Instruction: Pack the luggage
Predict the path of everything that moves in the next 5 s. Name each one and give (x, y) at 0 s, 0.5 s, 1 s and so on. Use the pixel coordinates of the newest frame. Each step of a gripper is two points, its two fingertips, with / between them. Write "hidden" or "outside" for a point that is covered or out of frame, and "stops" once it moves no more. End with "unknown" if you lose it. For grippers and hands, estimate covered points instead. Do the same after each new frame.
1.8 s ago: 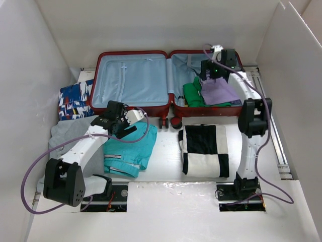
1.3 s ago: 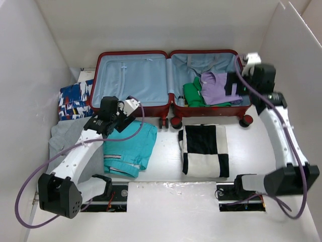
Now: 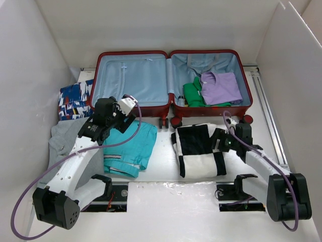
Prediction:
black and white checkered cloth: (199, 151) (197, 146) (197, 128) (199, 101) (201, 74) (202, 69) (202, 69) (201, 70) (201, 71) (201, 74) (202, 75)
robot's left gripper: (114, 111)/(127, 122) (114, 111)/(127, 122) (113, 111)/(126, 123) (111, 112)/(123, 123) (109, 115)/(121, 126) stops
robot's right gripper: (204, 145)/(213, 147) (204, 146)/(205, 146) (197, 116)/(198, 115) (201, 60)/(202, 60) (205, 68)/(206, 68) (208, 66)/(218, 70) (222, 69)/(235, 71) (215, 77)/(222, 79) (216, 80)/(216, 80) (211, 87)/(211, 88) (221, 75)/(228, 79)

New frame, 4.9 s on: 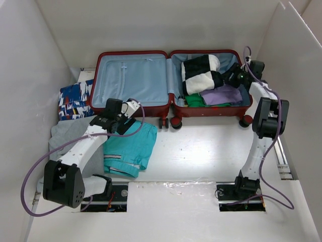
turquoise shorts: (128, 148) (128, 148) (128, 148) (128, 148) (128, 148) (128, 148) (127, 148) (133, 150) (158, 118) (189, 87) (198, 81)
robot's left gripper: (111, 116)/(122, 127) (111, 116)/(122, 127) (109, 119)/(121, 129) (96, 122)/(111, 130) (88, 127)/(105, 132) (90, 126)/(107, 131) (91, 128)/(107, 133) (89, 125)/(106, 131) (89, 125)/(105, 131) (90, 124)/(106, 130) (93, 124)/(107, 131)
robot's right gripper: (219, 77)/(225, 81) (218, 69)/(219, 69) (205, 79)/(205, 79) (210, 64)/(226, 62) (161, 136)/(176, 132) (145, 139)/(159, 139) (140, 139)/(144, 139) (141, 141)/(142, 141) (160, 113)/(160, 112) (202, 69)/(203, 68) (209, 71)/(209, 70)

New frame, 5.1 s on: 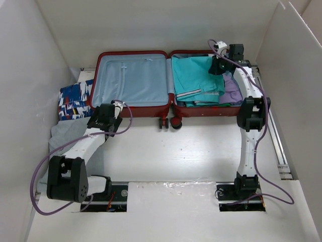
grey sweatshirt: (74, 153) (74, 153) (74, 153) (74, 153) (74, 153) (74, 153) (73, 154) (81, 144) (96, 126) (108, 118) (108, 117)
robot's left gripper: (93, 123)/(107, 130) (93, 119)/(108, 126) (79, 120)/(97, 123) (78, 121)/(97, 124) (80, 125)/(100, 131) (85, 140)/(104, 145) (89, 144)/(92, 144) (85, 126)/(90, 127) (108, 103)/(113, 104) (123, 95)/(127, 95) (123, 94)/(128, 94)
robot's right gripper: (210, 71)/(211, 71) (213, 69)/(226, 64) (218, 52)/(218, 52) (206, 72)/(211, 71) (200, 68)/(216, 63) (177, 115)/(192, 108) (176, 116)/(191, 109) (163, 127)/(178, 118) (151, 116)/(165, 104) (127, 104)/(138, 94) (125, 108)/(136, 98)

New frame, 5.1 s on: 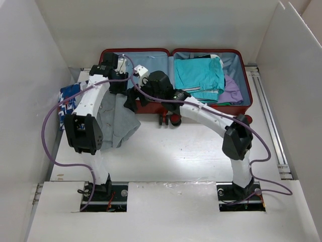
grey sweatshirt: (108, 117) (108, 117) (110, 117) (121, 108) (154, 92) (201, 74) (203, 78) stops
robot's left gripper: (123, 94)/(128, 94) (123, 94)/(128, 94) (123, 93)/(128, 93) (99, 63)/(118, 62) (74, 81)/(94, 79) (75, 89)/(95, 87) (77, 90)/(96, 88) (72, 93)/(92, 91) (61, 125)/(80, 132) (44, 82)/(67, 88) (69, 114)/(81, 129)
robot's right gripper: (124, 105)/(135, 95) (119, 109)/(132, 101) (122, 105)/(125, 103) (129, 103)/(132, 101) (166, 77)/(169, 76) (217, 74)/(220, 75) (220, 80)/(223, 81) (230, 70)/(245, 71) (203, 82)/(216, 79) stops

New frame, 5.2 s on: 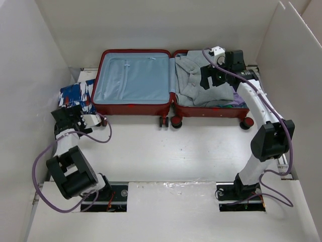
blue, white and red patterned garment: (78, 104) (78, 104) (78, 102) (76, 100) (77, 109) (78, 108) (77, 105) (77, 104) (77, 116) (77, 142) (97, 148)
robot's left gripper: (70, 111)/(77, 128) (69, 111)/(75, 127) (73, 116)/(74, 118) (63, 104)/(65, 105) (75, 110)/(78, 112) (77, 122)/(78, 124) (74, 112)/(80, 126) (80, 121)/(80, 123) (77, 138)/(77, 141) (83, 160)/(83, 163) (117, 149)/(118, 159)
robot's right gripper: (201, 84)/(215, 78) (197, 84)/(210, 78) (195, 84)/(208, 78) (194, 86)/(208, 79) (188, 90)/(201, 82) (188, 91)/(201, 82) (183, 93)/(196, 84) (180, 94)/(192, 84) (176, 101)/(188, 89) (170, 111)/(181, 100) (161, 132)/(173, 122)

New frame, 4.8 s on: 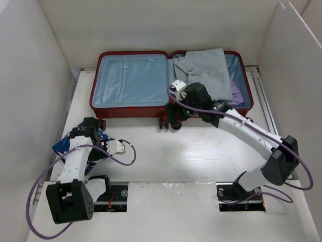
blue, white and red patterned garment: (84, 147) (103, 148) (106, 148) (106, 148) (106, 148) (109, 148) (114, 148) (119, 143) (121, 140) (125, 137) (140, 126)
robot's left gripper: (98, 156)/(98, 160) (129, 136)/(131, 155) (82, 122)/(101, 132) (68, 139)/(84, 144) (76, 140)/(89, 146) (86, 142)/(88, 143) (100, 128)/(100, 131) (110, 124)/(110, 127) (113, 123)/(113, 127) (114, 122)/(114, 126) (108, 90)/(119, 106)
robot's right gripper: (166, 119)/(178, 109) (160, 135)/(173, 127) (141, 143)/(153, 134) (130, 142)/(137, 129) (133, 146)/(140, 133) (135, 143)/(142, 129) (127, 135)/(129, 118) (125, 128)/(127, 112) (126, 128)/(127, 113) (127, 127)/(127, 124) (150, 106)/(151, 105)

